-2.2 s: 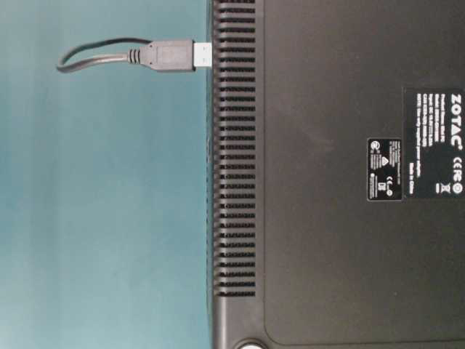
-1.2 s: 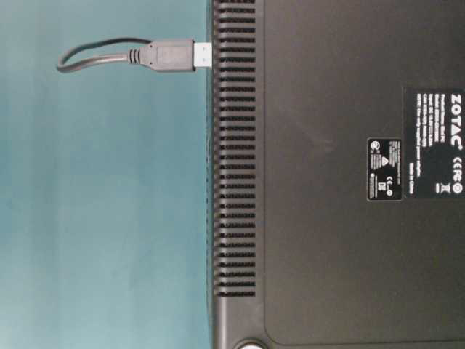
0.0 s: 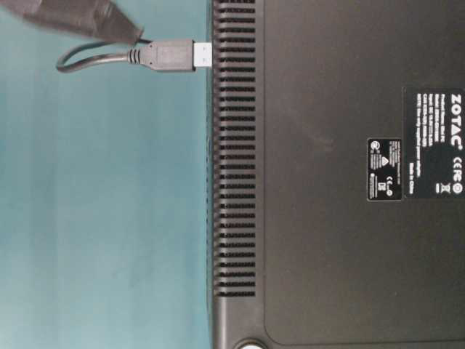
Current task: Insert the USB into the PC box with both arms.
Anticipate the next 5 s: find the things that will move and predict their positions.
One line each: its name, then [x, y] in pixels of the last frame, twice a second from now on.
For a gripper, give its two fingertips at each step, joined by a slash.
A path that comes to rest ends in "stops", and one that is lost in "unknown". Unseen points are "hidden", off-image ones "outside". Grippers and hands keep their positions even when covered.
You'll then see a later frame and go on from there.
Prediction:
black USB cable plug: [173, 56] [173, 56] [173, 56] [173, 56] [167, 59] [150, 67] [144, 103] [148, 146] [167, 151] stops
black robot gripper: [140, 35]/[136, 39] [148, 44]/[145, 43] [158, 52]/[156, 48] [171, 55]/[167, 53] [171, 59]/[166, 58] [153, 67]/[150, 65] [148, 102]/[145, 100] [154, 144]/[151, 142] [173, 149]/[169, 147] stops

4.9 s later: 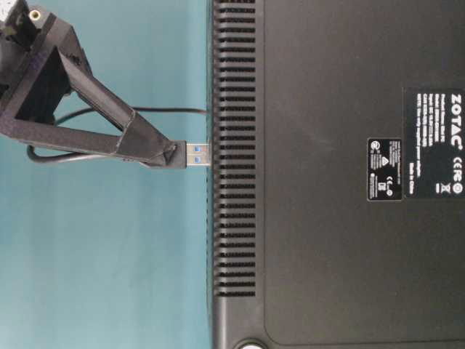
black USB cable plug: [167, 155] [168, 153] [170, 151] [179, 151] [179, 151] [179, 151] stops
black robot gripper: [174, 152]/[170, 151] [175, 150]/[171, 149] [179, 148]/[174, 146] [189, 148]/[185, 146] [190, 148]/[185, 146] [196, 144]/[191, 144] [205, 137]/[198, 140] [200, 138]/[191, 142] [186, 146]/[180, 147] [166, 154]/[166, 151] [165, 154]/[166, 151]

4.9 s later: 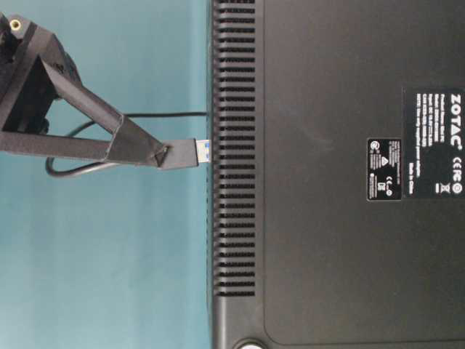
black robot gripper: [165, 154]/[166, 151] [167, 152]/[167, 148] [171, 150]/[169, 147] [175, 151]/[173, 148] [177, 146]/[175, 143] [177, 145]/[175, 143] [181, 145]/[178, 143] [184, 146]/[182, 144] [187, 145]/[184, 143] [187, 142]/[185, 139] [187, 139]/[186, 135]

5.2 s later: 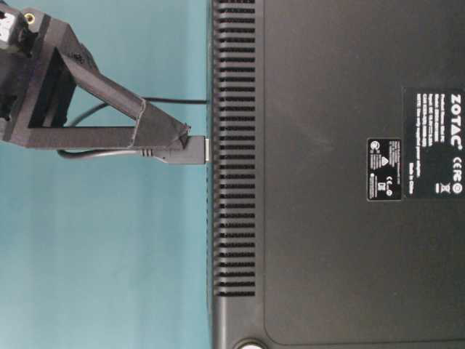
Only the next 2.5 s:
black robot gripper: [187, 138]/[187, 133] [173, 135]/[175, 129] [114, 98]/[116, 94] [75, 53]/[78, 50] outside outside

